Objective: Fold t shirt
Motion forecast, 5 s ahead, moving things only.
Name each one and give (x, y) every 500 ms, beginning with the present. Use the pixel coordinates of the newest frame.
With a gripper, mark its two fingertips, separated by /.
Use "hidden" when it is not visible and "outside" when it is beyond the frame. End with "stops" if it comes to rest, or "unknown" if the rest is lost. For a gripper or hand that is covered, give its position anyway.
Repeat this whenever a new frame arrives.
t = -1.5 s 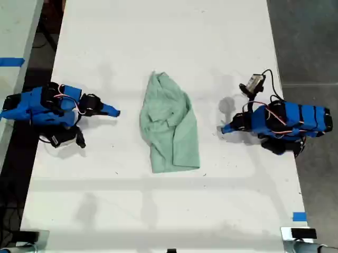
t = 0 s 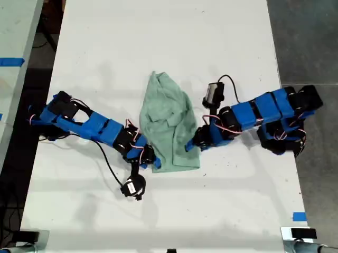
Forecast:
green t-shirt: (170, 125) (170, 125) (169, 128) (166, 143) (165, 135) (164, 125) (163, 122) stops
robot's left gripper: (152, 169)/(160, 169) (158, 165)/(159, 165) (158, 167)/(159, 167) (153, 179)/(153, 179) (148, 155)/(149, 155) (146, 100)/(151, 97) (112, 65)/(112, 65) (118, 127)/(118, 127) (115, 123)/(115, 123) (115, 128)/(118, 126) (117, 121)/(120, 119)
robot's right gripper: (196, 146)/(206, 148) (193, 152)/(204, 153) (199, 155)/(210, 156) (191, 169)/(192, 169) (174, 146)/(175, 146) (181, 97)/(194, 101) (217, 80)/(218, 81) (228, 131)/(228, 131) stops

